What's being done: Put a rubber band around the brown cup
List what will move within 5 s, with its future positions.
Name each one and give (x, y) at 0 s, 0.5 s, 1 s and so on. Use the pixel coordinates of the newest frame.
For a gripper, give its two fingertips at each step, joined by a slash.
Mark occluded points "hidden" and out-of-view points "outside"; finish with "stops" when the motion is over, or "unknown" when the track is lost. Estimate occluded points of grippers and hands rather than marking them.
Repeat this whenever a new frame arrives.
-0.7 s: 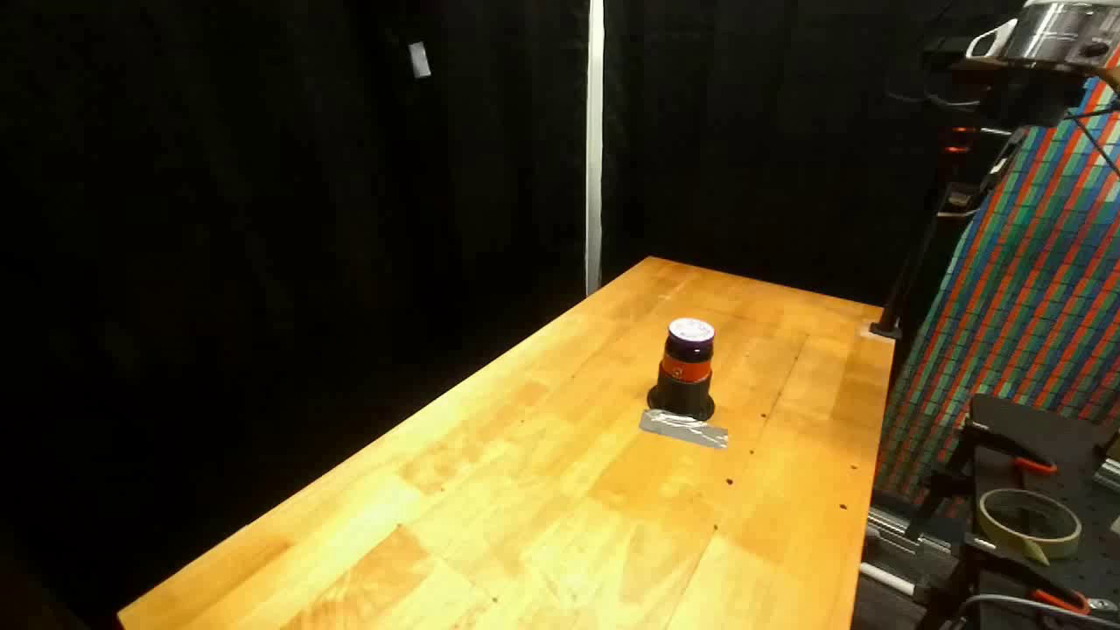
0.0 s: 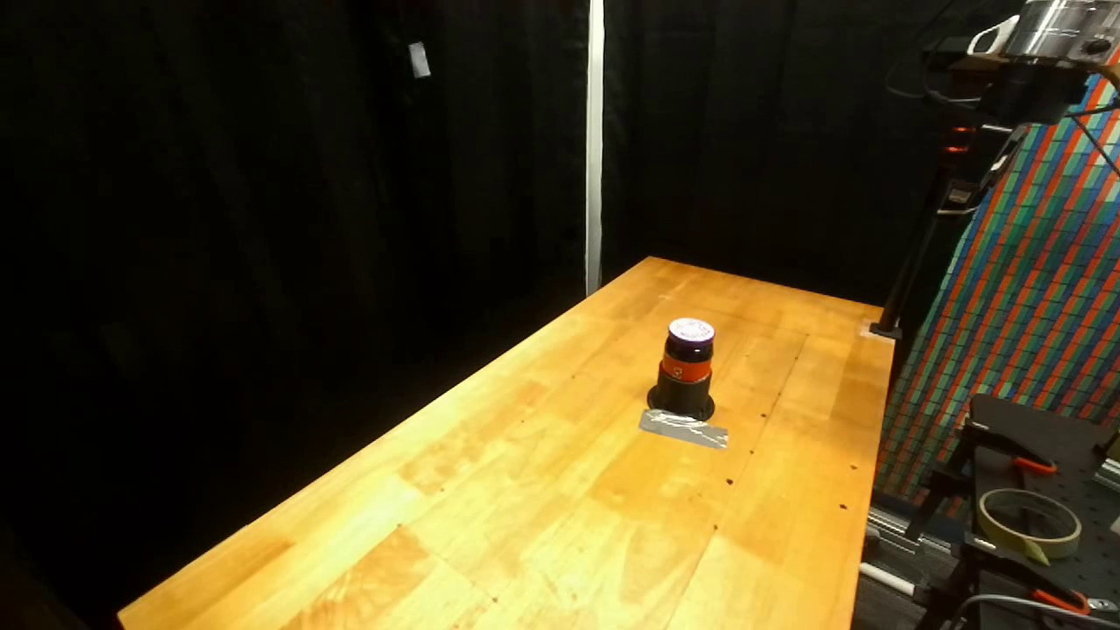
rubber band: (959, 210) (905, 233) (850, 257) (793, 280) (700, 311) (689, 330) (679, 337) (674, 341) stops
gripper: (961, 213)/(946, 221) (961, 213)/(946, 221) (931, 230)/(919, 242) (800, 275)/(777, 293) (716, 299)/(686, 322) (704, 323)/(673, 345) (695, 333)/(665, 352) (685, 333)/(656, 354) (685, 333)/(657, 356) (678, 342)/(650, 366) (683, 342)/(654, 366)

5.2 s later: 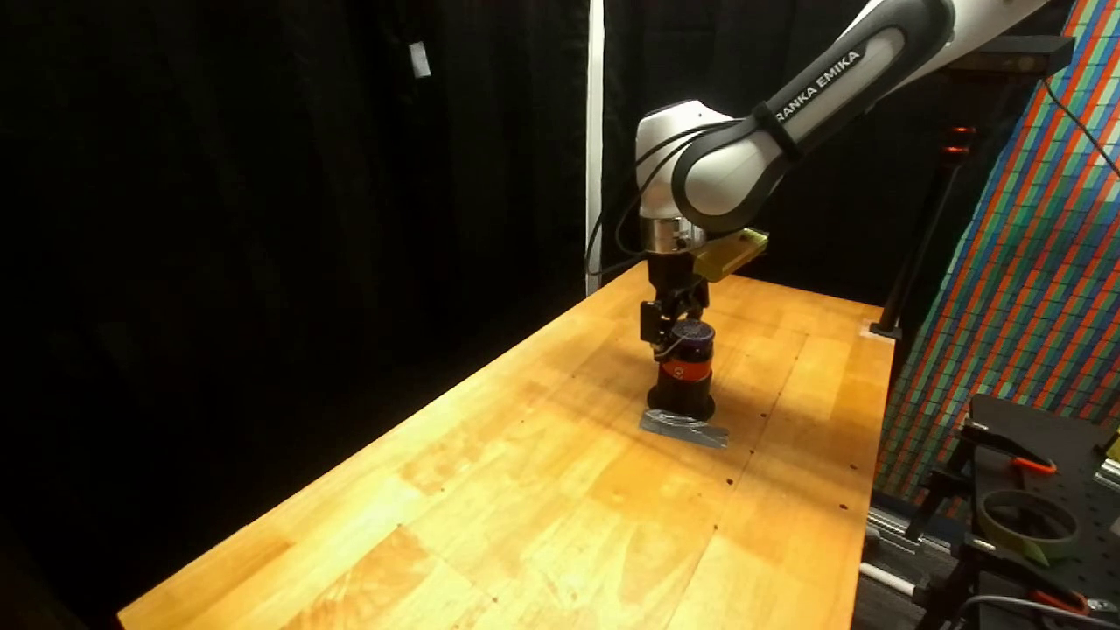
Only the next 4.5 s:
gripper: (692, 337)/(663, 361) (709, 335)/(681, 359) (726, 335)/(698, 357) (727, 327)/(696, 340) (720, 326)/(687, 333) (742, 339)/(710, 349) (734, 342)/(719, 347) (728, 332)/(718, 335) (781, 309)/(758, 323) (840, 293)/(829, 318)

